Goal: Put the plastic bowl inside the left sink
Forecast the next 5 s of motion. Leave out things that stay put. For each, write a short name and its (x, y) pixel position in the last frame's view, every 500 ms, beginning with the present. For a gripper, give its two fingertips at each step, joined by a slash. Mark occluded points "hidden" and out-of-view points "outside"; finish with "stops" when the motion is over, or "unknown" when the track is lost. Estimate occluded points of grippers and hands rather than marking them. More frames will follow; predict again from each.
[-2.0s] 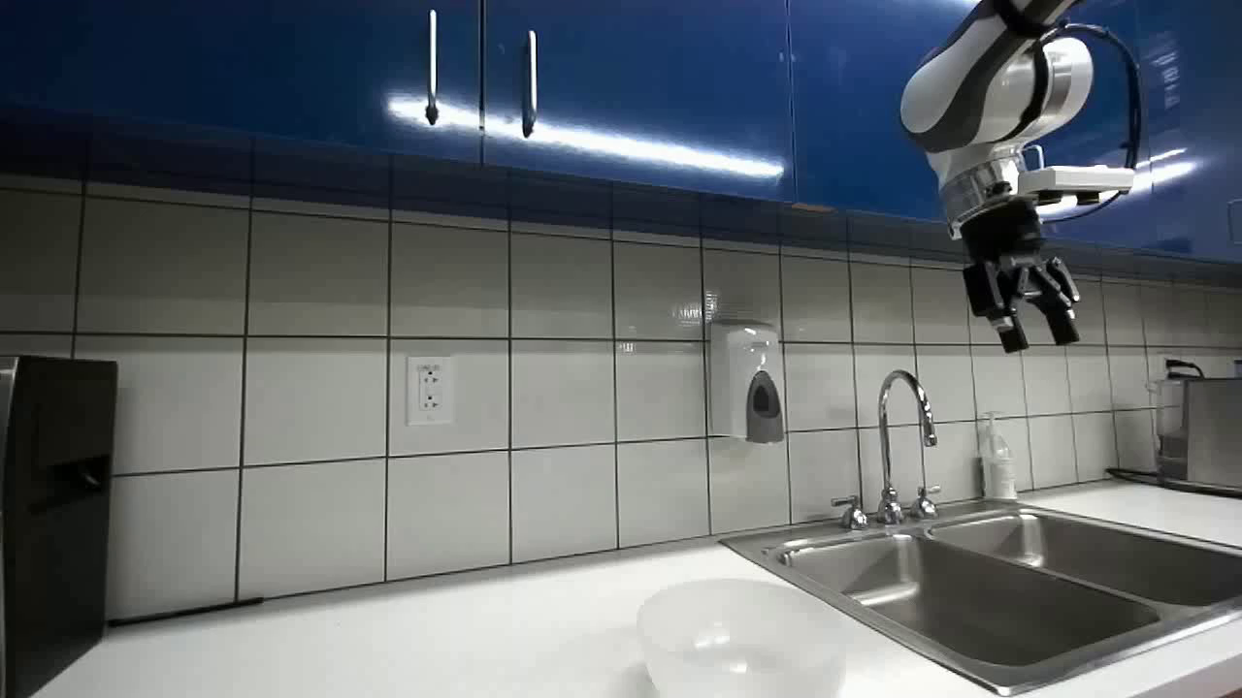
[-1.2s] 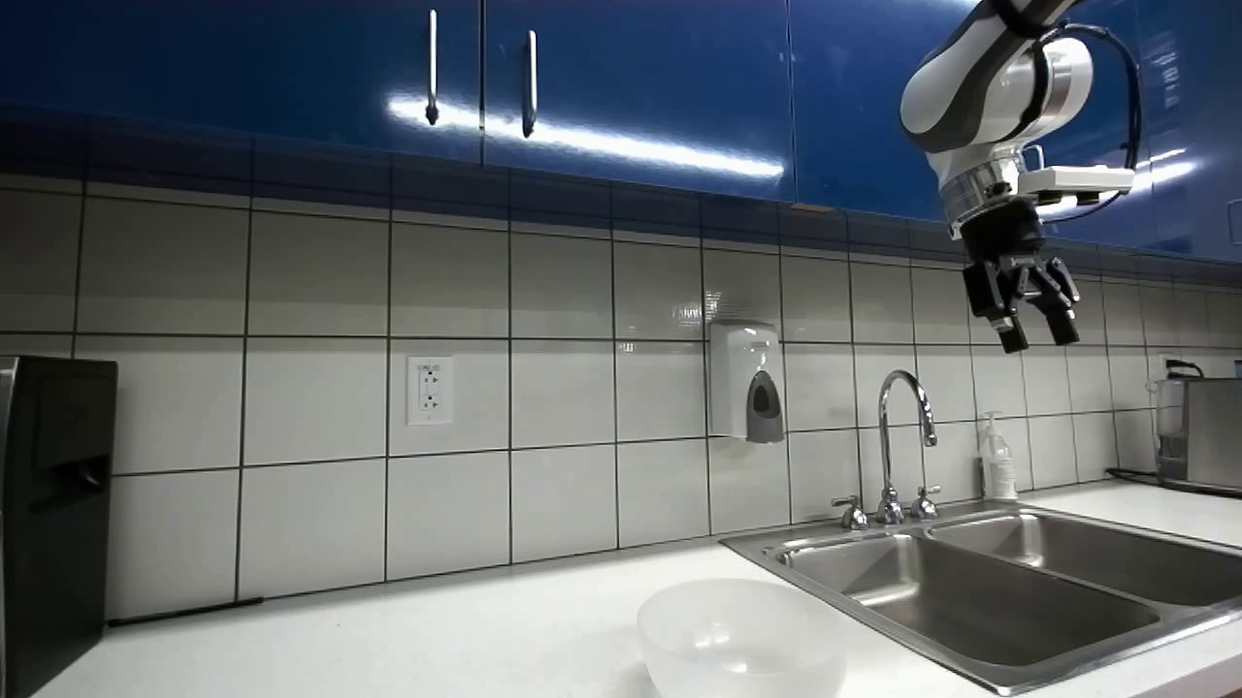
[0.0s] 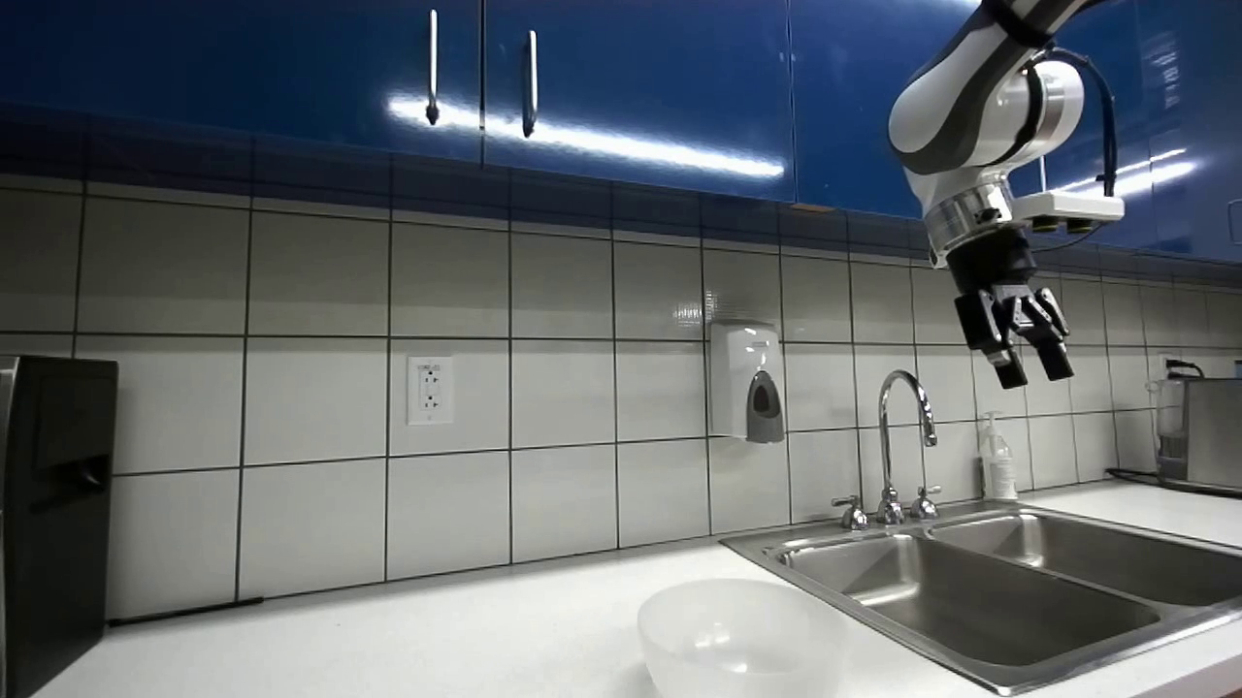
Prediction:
gripper: (1058, 379)/(1021, 386) (1089, 424)/(1056, 435) (1066, 455)/(1046, 468) (953, 461)/(927, 469) (851, 493)/(808, 515) (780, 535)/(708, 570) (741, 563)/(661, 601) (739, 599)/(662, 643) (734, 633)/(657, 678) stops

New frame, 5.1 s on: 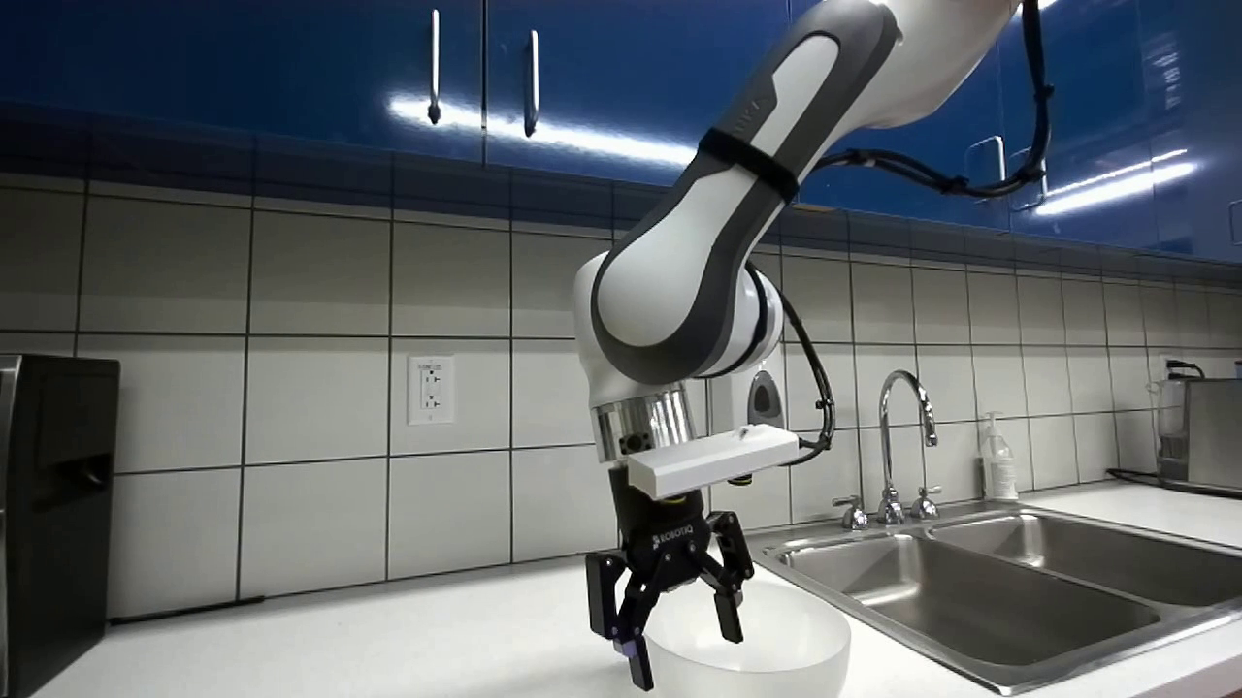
translucent plastic bowl: (743, 650) (743, 650) (745, 643) (748, 634) (751, 625) (773, 597) (820, 561) (877, 546) (935, 533) (965, 539) (988, 551)
gripper: (726, 637)/(649, 681) (717, 655)/outside (703, 680)/outside (682, 686)/(677, 690) (676, 653)/(672, 656) (686, 613)/(683, 615) (739, 571)/(735, 573) (796, 546)/(793, 548) (859, 537)/(856, 538) (891, 545)/(888, 546) (922, 552)/(919, 553)

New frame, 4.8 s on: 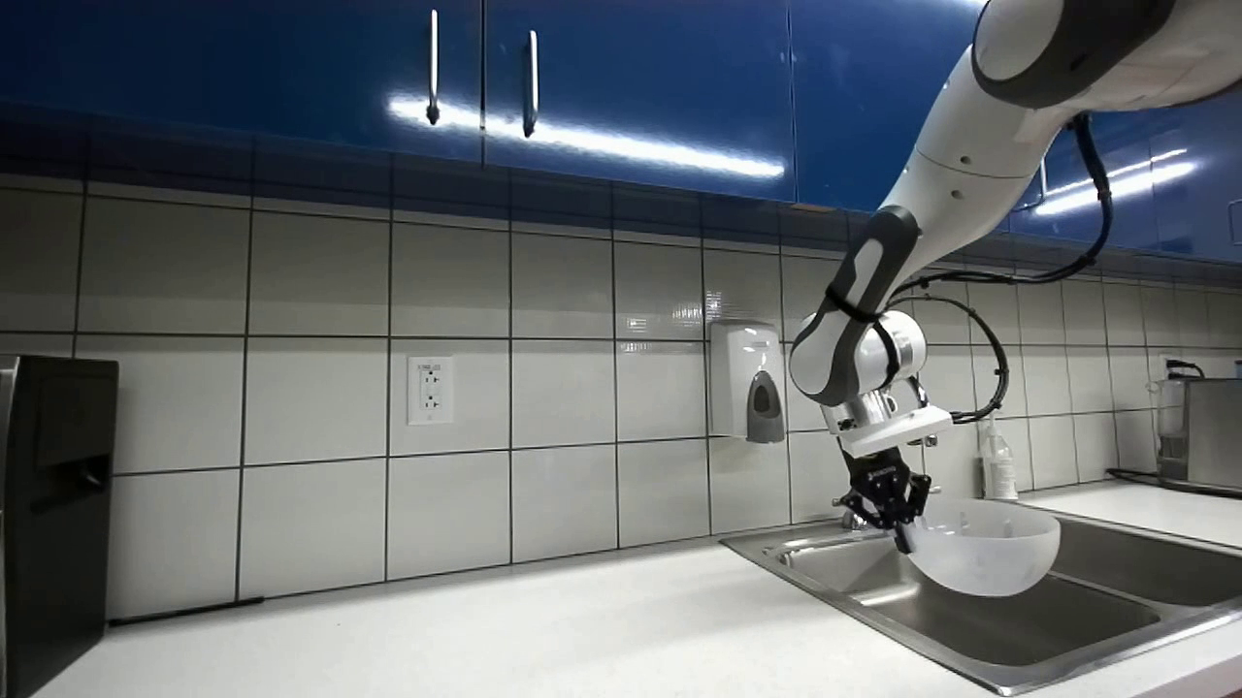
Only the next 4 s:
translucent plastic bowl: (980, 545) (1000, 559) (992, 584) (981, 609) (975, 623) stops
gripper: (910, 550)/(907, 551) (933, 564)/(930, 565) (920, 599)/(918, 600) (911, 623)/(908, 624) (915, 625)/(912, 626) (923, 611)/(892, 622) (929, 569)/(878, 582) (953, 540)/(898, 551) (956, 540)/(897, 550)

